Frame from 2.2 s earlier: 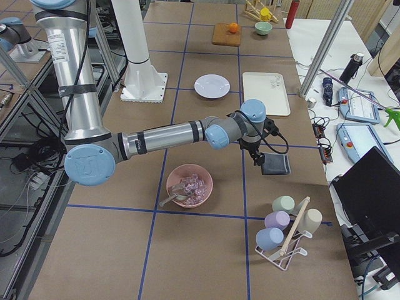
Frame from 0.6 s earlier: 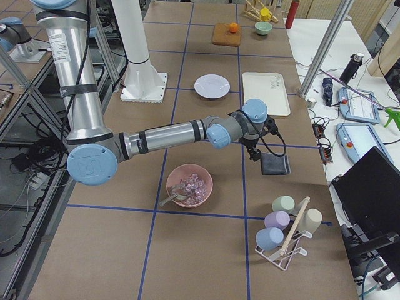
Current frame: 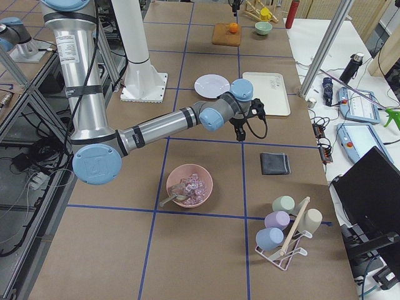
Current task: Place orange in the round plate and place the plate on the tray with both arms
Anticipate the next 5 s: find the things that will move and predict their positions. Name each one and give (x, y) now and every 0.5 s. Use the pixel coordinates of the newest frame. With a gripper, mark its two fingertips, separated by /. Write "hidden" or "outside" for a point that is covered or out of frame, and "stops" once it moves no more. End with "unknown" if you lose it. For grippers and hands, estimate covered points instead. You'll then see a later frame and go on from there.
left gripper: (235, 16)/(235, 13) (234, 22)/(234, 19) (233, 28)/(233, 24) (234, 29)/(234, 25) (238, 27)/(238, 23) (230, 47)/(230, 43) (225, 58)/(225, 53) (222, 63)/(222, 59) (218, 69)/(218, 64) (223, 60)/(223, 55) (228, 50)/(228, 46)
right gripper: (241, 141)/(241, 136) (236, 128)/(236, 123) (231, 115)/(231, 111) (229, 108)/(229, 104) (229, 106)/(229, 102) (228, 108)/(228, 103) (226, 108)/(226, 103) (223, 107)/(223, 103) (220, 107)/(220, 103) (219, 102)/(219, 98) (218, 97)/(218, 93)

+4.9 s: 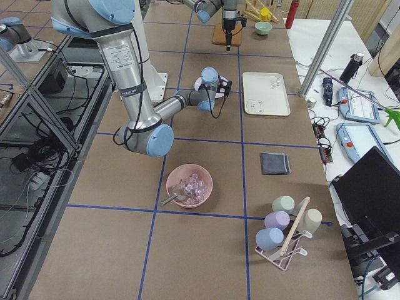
orange: hidden hidden hidden (224, 82) (239, 79) (252, 78) (260, 83) (269, 89) stops
white round plate: (212, 86) (212, 86) (212, 85) (219, 83) (233, 79) (246, 77) (254, 82) (263, 88) stops
left gripper: (228, 51)/(228, 46) (229, 48)/(229, 44) (230, 45)/(230, 41) (230, 43)/(230, 39) (230, 43)/(230, 39) (230, 42)/(230, 38) (230, 42)/(230, 38) (229, 41)/(229, 37) (230, 39)/(230, 35) (232, 36)/(232, 32) outside
right gripper: (218, 97)/(218, 93) (217, 96)/(217, 92) (216, 95)/(215, 92) (220, 92)/(219, 89) (230, 87)/(229, 85) (239, 84)/(238, 81) (243, 83)/(243, 79) (248, 82)/(247, 77) (244, 100)/(243, 95) (236, 125)/(236, 120) (247, 153)/(247, 148)

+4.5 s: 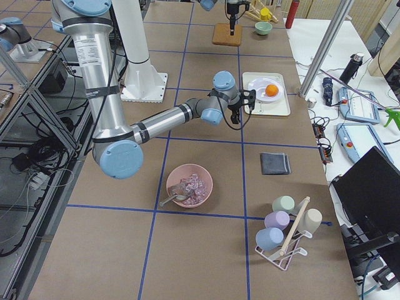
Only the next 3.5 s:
right gripper: (236, 124)/(236, 119) (246, 152)/(246, 147) (257, 180)/(257, 174) stops

